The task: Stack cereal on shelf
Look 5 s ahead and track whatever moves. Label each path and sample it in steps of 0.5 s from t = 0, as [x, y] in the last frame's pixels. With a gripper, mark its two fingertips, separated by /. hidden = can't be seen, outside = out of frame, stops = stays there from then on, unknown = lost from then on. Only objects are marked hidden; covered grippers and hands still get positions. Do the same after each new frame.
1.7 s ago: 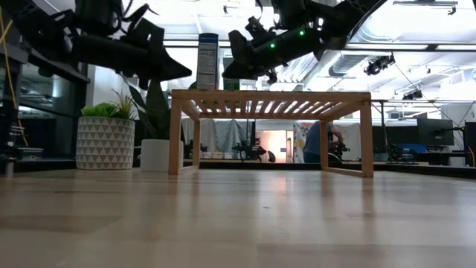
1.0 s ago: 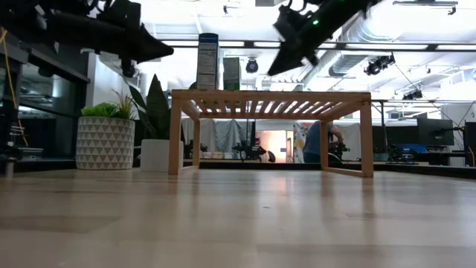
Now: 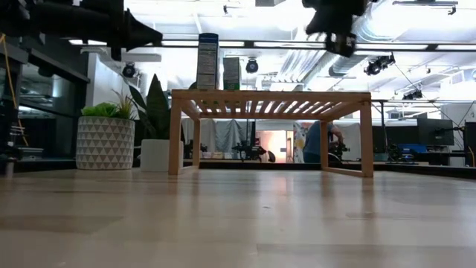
robot's right gripper: [307, 29]/[307, 30] [380, 52]/[394, 68] outside outside outside outside outside outside outside outside outside

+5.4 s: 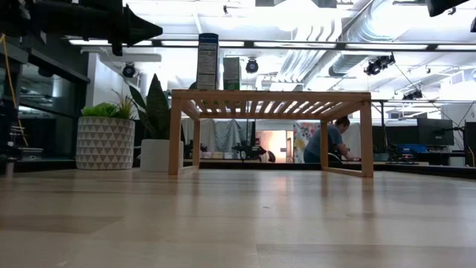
robot's right gripper: outside outside outside outside outside outside [420, 90]/[420, 90] [426, 18]/[423, 23] outside outside outside

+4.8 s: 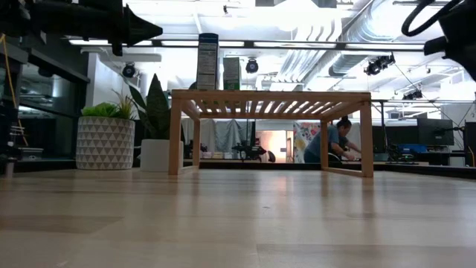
blue Frosted Flakes cereal box: hidden hidden hidden hidden [472, 138] [472, 138] [468, 121] [315, 26] [269, 34] [261, 61] [253, 59]
robot's right gripper: outside outside outside outside outside/[464, 112] outside/[473, 111] outside outside [275, 8]/[285, 12] [260, 44]/[271, 49] [253, 41]/[264, 47]

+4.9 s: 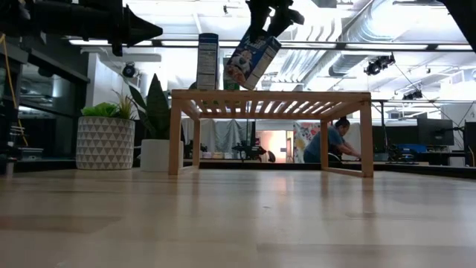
blue Frosted Flakes cereal box: [253, 59] [252, 59] [249, 65] [254, 71] [264, 74] [265, 73] [268, 71] stops
robot's right gripper: [253, 41]/[264, 47] [252, 41]/[263, 46] [250, 55]/[260, 59] [245, 56]/[258, 61] [245, 55]/[260, 61] [278, 53]/[289, 55] [287, 4]/[297, 11] [315, 14]/[326, 24] [287, 57]/[308, 63] [276, 56]/[301, 52] [268, 65]/[294, 62]

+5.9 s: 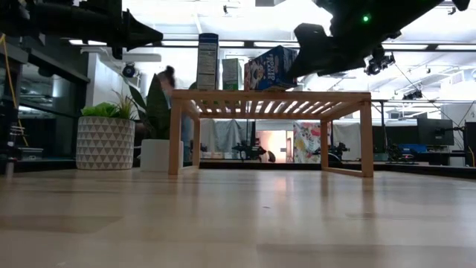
blue Frosted Flakes cereal box: [271, 69] [271, 69] [271, 69] [271, 69] [271, 69] [274, 42] [277, 15] [252, 31] [256, 51] [257, 58] [256, 60]
robot's right gripper: [290, 74]/[316, 74] [272, 64]/[297, 67] [272, 71]/[298, 72] [268, 82]/[293, 84] [268, 78]/[289, 81] [276, 54]/[285, 59] outside/[293, 6] [260, 14]/[267, 21] [265, 42]/[273, 46] [260, 44]/[267, 49] [260, 46]/[268, 50]

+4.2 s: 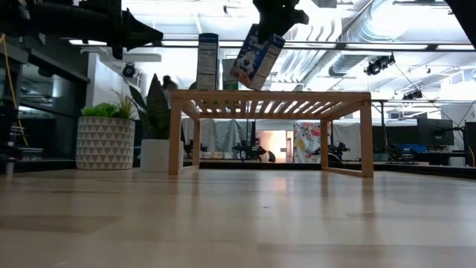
blue Frosted Flakes cereal box: [257, 57] [256, 59] [256, 60] [253, 59] [248, 63] [270, 72] stops
robot's right gripper: [262, 42]/[270, 47] [260, 46]/[268, 49] [260, 46]/[268, 50] [257, 45]/[266, 50] [252, 55]/[261, 59] [245, 49]/[256, 55] [276, 34]/[284, 38] [339, 33]/[346, 37] [335, 20]/[341, 32] [318, 41]/[332, 56] [315, 58]/[328, 62]

